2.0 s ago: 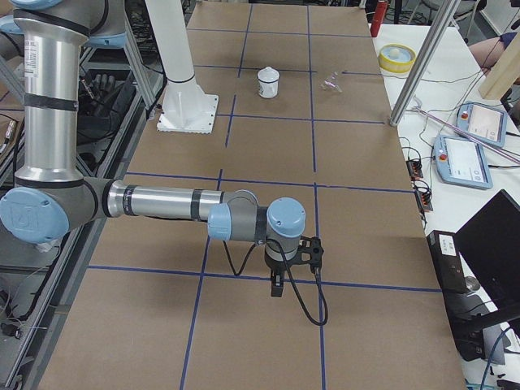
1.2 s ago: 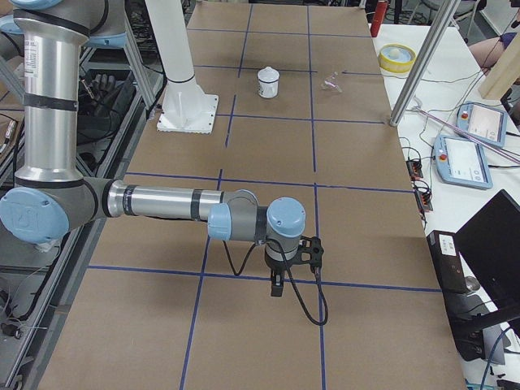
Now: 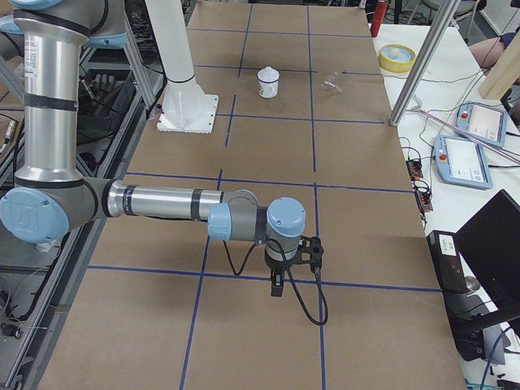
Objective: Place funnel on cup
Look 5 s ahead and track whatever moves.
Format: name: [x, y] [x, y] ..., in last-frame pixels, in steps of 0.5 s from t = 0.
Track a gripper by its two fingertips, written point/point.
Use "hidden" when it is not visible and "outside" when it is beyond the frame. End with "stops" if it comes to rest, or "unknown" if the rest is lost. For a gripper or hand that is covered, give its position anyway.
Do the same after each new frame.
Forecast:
white round lid: [268, 74] [268, 74] [268, 74] [268, 74] [268, 74] [268, 74] [268, 74] [268, 74] [268, 74] [268, 74] [273, 61]
robot's left gripper: outside/[288, 0] outside/[293, 5] [295, 21]/[300, 27] [286, 48]/[290, 55] [273, 60]/[277, 68] [269, 64]/[273, 73] [268, 66]/[272, 75] [267, 68]/[271, 76] [266, 69]/[270, 76] [267, 71]/[269, 75] [272, 61]/[274, 64]

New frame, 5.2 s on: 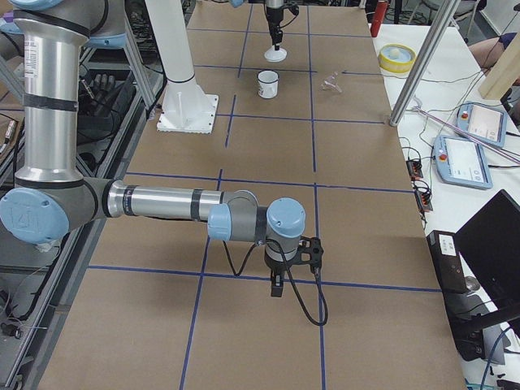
white round lid: [275, 54] [266, 62] [256, 69] [253, 73] stops
robot's left gripper: [273, 50]/[275, 53] [257, 51]/[259, 54] [250, 66]/[252, 69] [252, 71]/[254, 74] [252, 67]/[256, 74] [263, 56]/[269, 63] [286, 48]/[295, 50] [311, 58]/[323, 54] [323, 66]/[336, 58] [328, 72]/[341, 62] [329, 76]/[341, 67]

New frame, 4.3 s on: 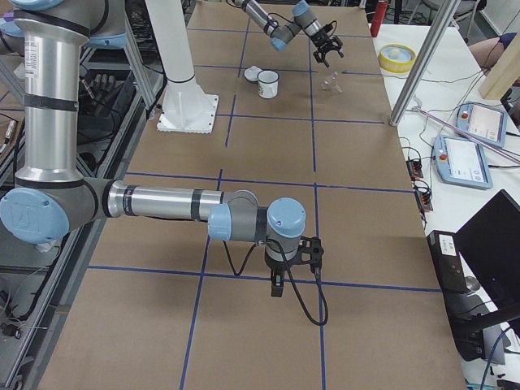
clear glass funnel: [331, 83] [331, 83] [331, 83] [333, 77] [335, 71] [335, 65] [308, 61] [281, 57] [267, 58] [267, 64] [267, 70]
robot's left gripper: [327, 70]/[340, 61] [329, 75]/[342, 66] [329, 77]/[341, 69] [332, 78]/[340, 73] [337, 76]/[338, 75] [341, 61]/[342, 60] [318, 48]/[319, 48] [283, 55]/[284, 55] [277, 64]/[277, 64] [277, 72]/[278, 72] [276, 76]/[277, 77]

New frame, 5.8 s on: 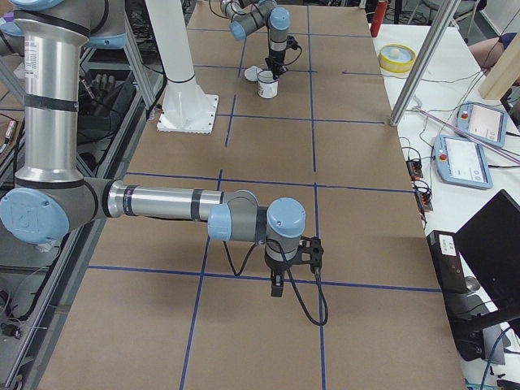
robot's left gripper: [273, 81]/[274, 82] [273, 82]/[274, 82] [273, 82]/[274, 82] [275, 82]/[276, 82] [275, 81]/[276, 82] [274, 73]/[284, 82] [296, 51]/[303, 61] [308, 25]/[311, 34] outside/[304, 4] outside outside

